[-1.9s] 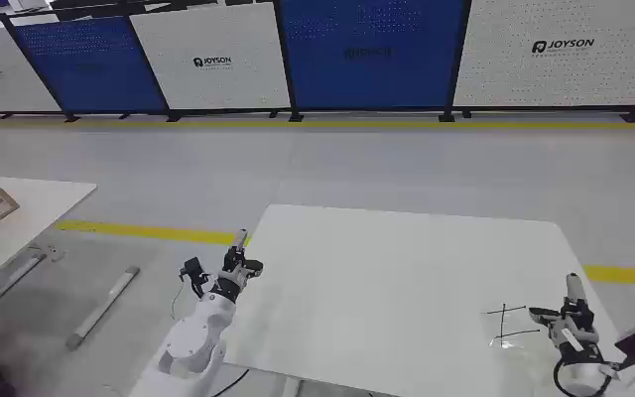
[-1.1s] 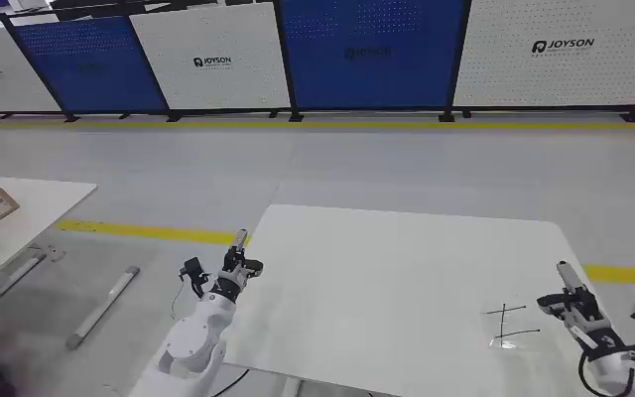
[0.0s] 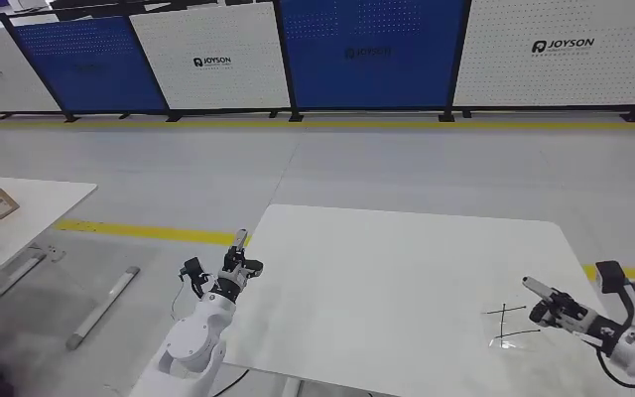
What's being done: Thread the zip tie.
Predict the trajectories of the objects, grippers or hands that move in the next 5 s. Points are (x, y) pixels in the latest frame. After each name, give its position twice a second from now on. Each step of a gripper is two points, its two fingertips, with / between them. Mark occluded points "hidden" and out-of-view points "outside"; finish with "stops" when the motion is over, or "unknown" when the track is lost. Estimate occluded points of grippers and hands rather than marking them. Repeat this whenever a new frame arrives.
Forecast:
robot's right gripper: (525, 279)/(532, 309) (534, 285)/(535, 313) (562, 302)/(558, 334) (561, 302)/(558, 334) (567, 310)/(573, 344) (546, 311)/(557, 344) (528, 311)/(549, 342) (526, 307)/(546, 339) (523, 312)/(539, 337) (530, 320)/(540, 337) (530, 324)/(535, 333)

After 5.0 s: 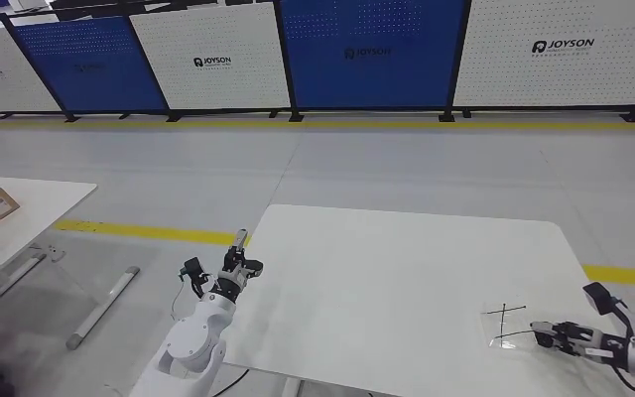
black zip tie: (517, 333) (516, 332) (519, 332) (525, 334) (529, 333) (522, 322) (506, 314) (499, 305) (481, 299) stops
robot's left gripper: (255, 261)/(243, 228) (255, 261)/(243, 228) (255, 261)/(243, 228) (255, 261)/(243, 228) (255, 261)/(243, 228) (255, 261)/(243, 228) (255, 261)/(243, 228) (255, 261)/(243, 228) (255, 261)/(243, 228) (266, 254)/(256, 222) (299, 263)/(304, 235)
robot's right gripper: (530, 324)/(535, 333) (529, 323)/(535, 332) (532, 326)/(533, 327) (547, 323)/(547, 323) (549, 326)/(549, 326) (540, 311)/(539, 312) (532, 311)/(532, 311) (520, 302)/(520, 303) (505, 299)/(505, 299) (498, 297)/(498, 297) (498, 297)/(498, 297)

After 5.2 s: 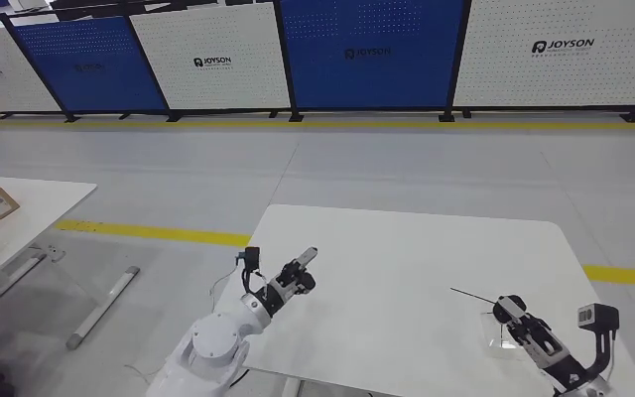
black zip tie: (477, 297) (477, 297) (446, 301) (414, 305) (408, 304) (402, 303) (396, 303) (394, 305) stops
robot's left gripper: (309, 274)/(315, 246) (342, 307)/(353, 284) (344, 307)/(340, 278) (361, 319)/(357, 288) (367, 317)/(359, 284) (381, 329)/(374, 295) (388, 320)/(384, 286) (398, 319)/(394, 289) (393, 312)/(391, 285) (390, 310)/(389, 283) (393, 309)/(392, 289)
robot's right gripper: (498, 297)/(498, 297) (498, 297)/(497, 297) (458, 298)/(458, 298) (432, 301)/(432, 301) (425, 300)/(425, 300) (413, 299)/(413, 299) (413, 299)/(413, 299) (413, 299)/(413, 299) (407, 304)/(407, 304) stops

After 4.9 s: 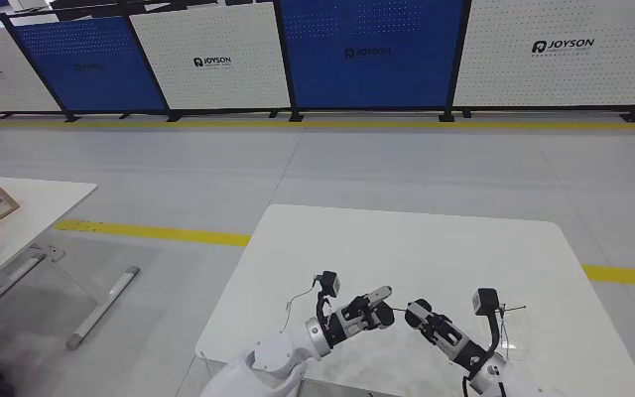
black zip tie: (391, 309) (391, 309) (391, 309) (391, 309) (391, 309) (387, 296) (383, 281) (379, 266) (377, 266) (375, 279) (377, 278)
robot's left gripper: (390, 309)/(388, 286) (397, 309)/(397, 299) (397, 303)/(397, 299) (398, 305)/(398, 302) (398, 303)/(398, 303) (385, 295)/(385, 295) (381, 295)/(381, 295) (381, 262)/(381, 262) (375, 252)/(374, 252) (376, 277)/(376, 276) (380, 281)/(380, 281)
robot's right gripper: (407, 304)/(407, 304) (407, 304)/(407, 304) (407, 304)/(407, 304) (407, 304)/(407, 304) (407, 304)/(407, 304) (446, 292)/(437, 310) (460, 295)/(445, 316) stops

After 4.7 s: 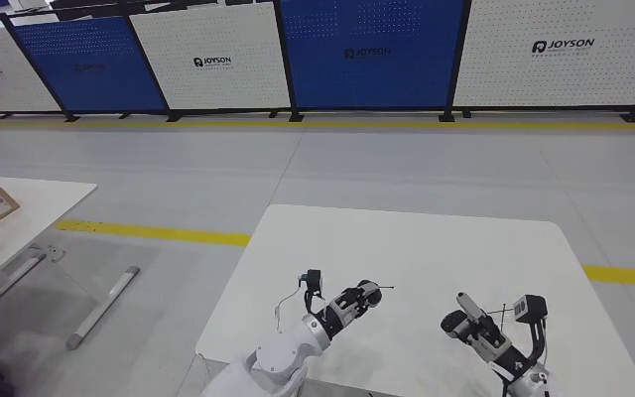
black zip tie: (374, 288) (379, 272) (378, 267) (374, 273) (372, 288) (376, 294) (385, 297) stops
robot's left gripper: (378, 282)/(378, 281) (384, 265)/(384, 265) (370, 256)/(370, 255) (382, 269)/(382, 269) (374, 278)/(375, 278) (387, 298)/(387, 298) (389, 291)/(389, 291) (384, 287)/(384, 287) (386, 278)/(386, 277) (391, 288)/(391, 288) (391, 288)/(391, 288)
robot's right gripper: (460, 295)/(445, 316) (460, 295)/(445, 316) (460, 295)/(445, 316) (460, 295)/(445, 316) (460, 295)/(445, 316) (460, 295)/(445, 316) (460, 295)/(445, 316) (460, 295)/(445, 316) (460, 295)/(445, 316) (460, 295)/(445, 316) (482, 289)/(478, 307)

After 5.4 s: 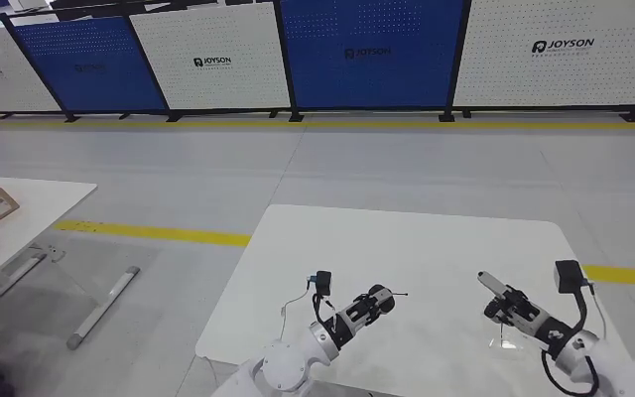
robot's right gripper: (480, 274)/(488, 303) (476, 275)/(487, 302) (471, 282)/(517, 301) (471, 277)/(516, 295) (465, 300)/(516, 300) (463, 302)/(513, 305) (462, 311)/(512, 314) (462, 311)/(512, 314) (461, 313)/(510, 315) (478, 323)/(531, 326) (480, 314)/(537, 327)

